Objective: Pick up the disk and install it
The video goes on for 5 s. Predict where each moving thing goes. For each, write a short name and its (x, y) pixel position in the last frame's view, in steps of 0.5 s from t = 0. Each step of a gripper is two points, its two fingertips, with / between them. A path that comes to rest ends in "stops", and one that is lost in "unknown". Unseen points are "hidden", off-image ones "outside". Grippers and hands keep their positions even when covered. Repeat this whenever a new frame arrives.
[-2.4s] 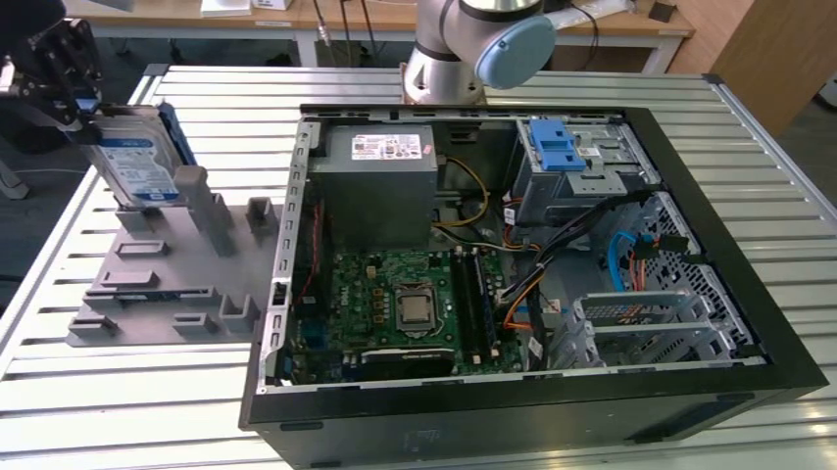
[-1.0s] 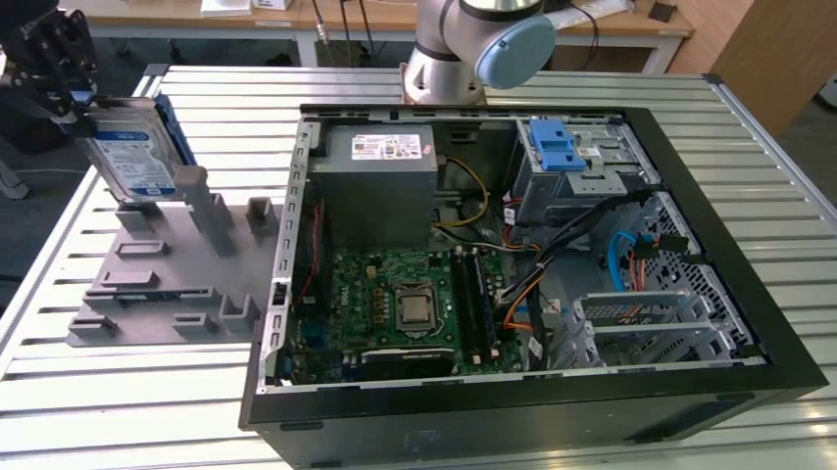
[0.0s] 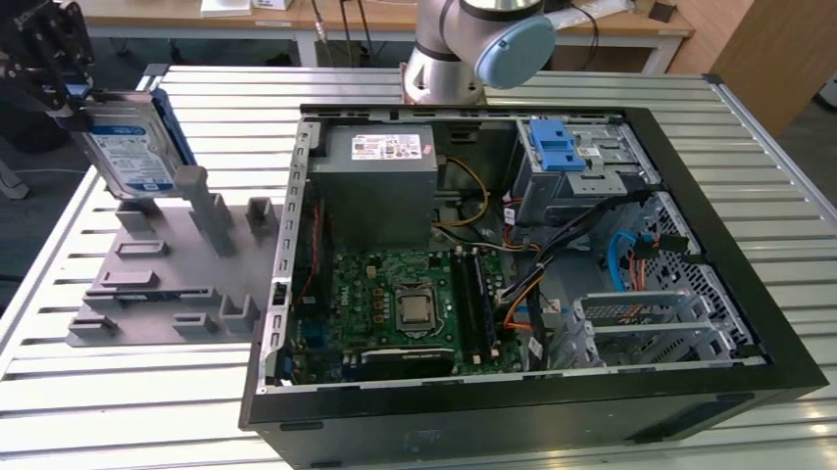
hard drive in blue caddy: (132, 142) (131, 140) (129, 137) (128, 134) (126, 131) (125, 128) (123, 125) (122, 122) (120, 119) (118, 114) (117, 110)
gripper: (90, 114)/(79, 130) (89, 112)/(78, 128) (87, 110)/(76, 125) (85, 107)/(74, 123) (83, 104)/(72, 120) (81, 100)/(70, 116) (79, 97)/(67, 113) (76, 93)/(64, 109) (74, 89)/(62, 105) (71, 85)/(58, 101) (68, 80)/(55, 96)

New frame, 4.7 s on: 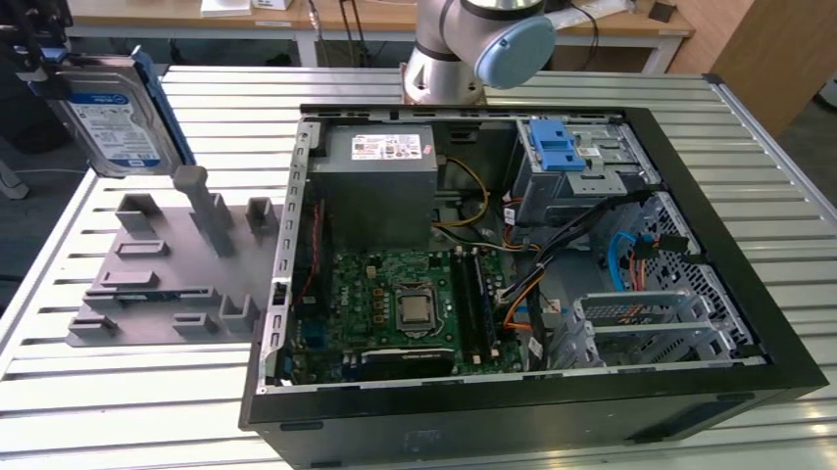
hard drive in blue caddy: (118, 112) (116, 108) (114, 105) (113, 102) (111, 100) (111, 98) (109, 96) (107, 91) (103, 83) (100, 77) (98, 74)
gripper: (70, 83)/(57, 99) (66, 78)/(54, 94) (64, 74)/(51, 89) (60, 69)/(47, 85) (60, 68)/(47, 84) (60, 68)/(47, 83) (59, 67)/(46, 82) (55, 60)/(42, 76) (49, 51)/(36, 66) (42, 41)/(29, 57) (38, 35)/(24, 50)

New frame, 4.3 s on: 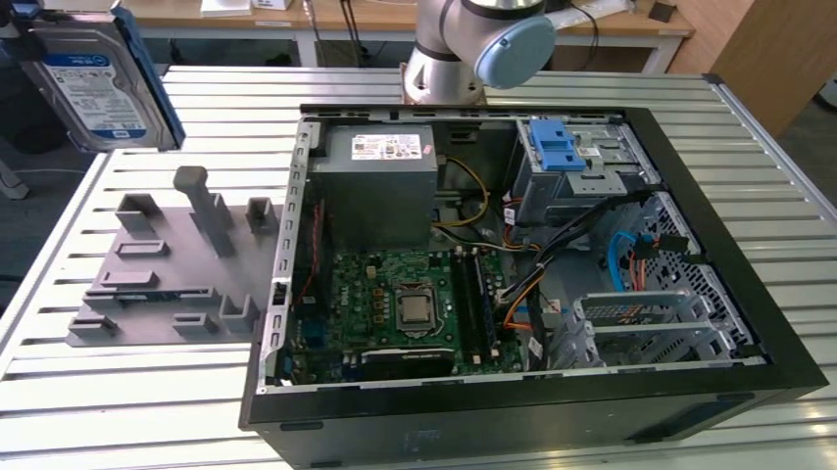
hard drive in blue caddy: (101, 78) (99, 75) (97, 72) (95, 69) (95, 68) (95, 67) (93, 63) (89, 56) (84, 46) (79, 36) (75, 31)
gripper: (45, 45)/(31, 60) (39, 37)/(26, 52) (38, 34)/(24, 49) (37, 33)/(24, 49) (38, 33)/(25, 48) (39, 32)/(25, 48) (35, 27)/(21, 43) (30, 19)/(16, 35) (23, 8)/(7, 23) outside outside

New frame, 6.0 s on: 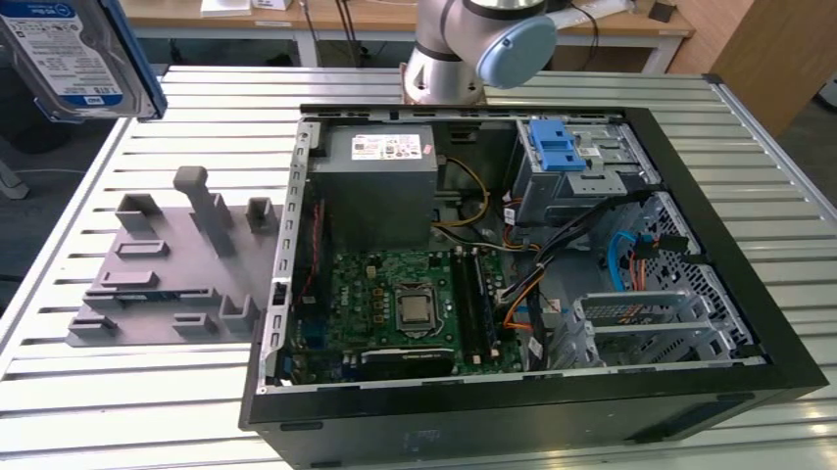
hard drive in blue caddy: (71, 35) (66, 40) (62, 43) (57, 33) (52, 24) (48, 27) (43, 31) (40, 39) (39, 44) (44, 46) (52, 47)

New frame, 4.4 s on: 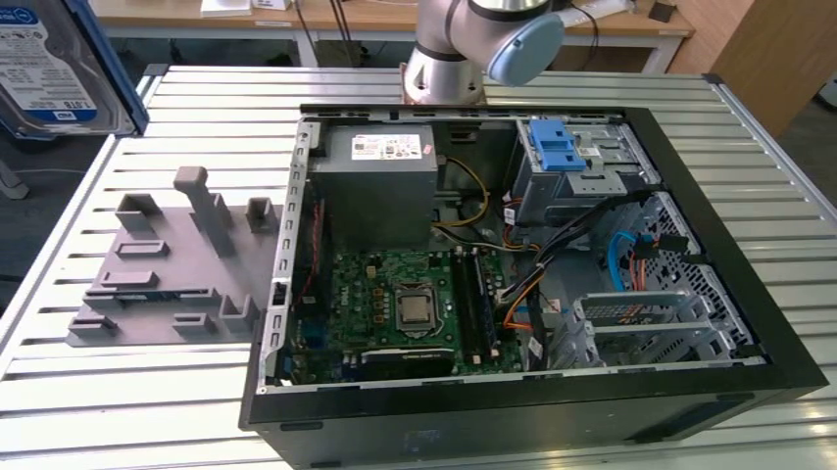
hard drive in blue caddy: (42, 46) (50, 47) (57, 48) (63, 50) (68, 51) (73, 53) (78, 55) (85, 56) (92, 57) (100, 57) (108, 58)
gripper: outside outside outside outside outside outside outside outside (6, 6)/outside (13, 7)/outside (25, 8)/(6, 27)

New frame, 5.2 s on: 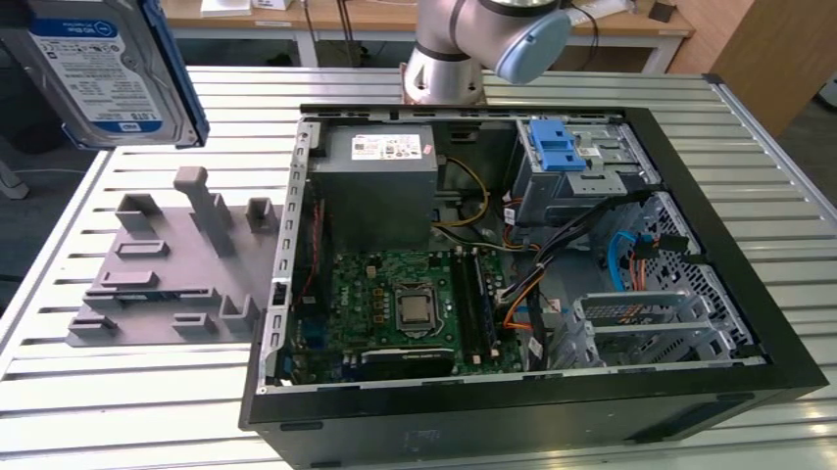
hard drive in blue caddy: (111, 59) (124, 60) (137, 62) (146, 64) (158, 65) (169, 66) (179, 67) (190, 68) (200, 69) (210, 69) (219, 70)
gripper: (32, 8)/(13, 27) (47, 9)/(29, 28) (58, 10)/(41, 30) (67, 12)/(51, 31) (81, 13)/(65, 33) (93, 15)/(78, 34) (106, 16)/(92, 35) (117, 16)/(104, 36) (128, 17)/(116, 37) (140, 18)/(128, 38) (150, 19)/(138, 38)

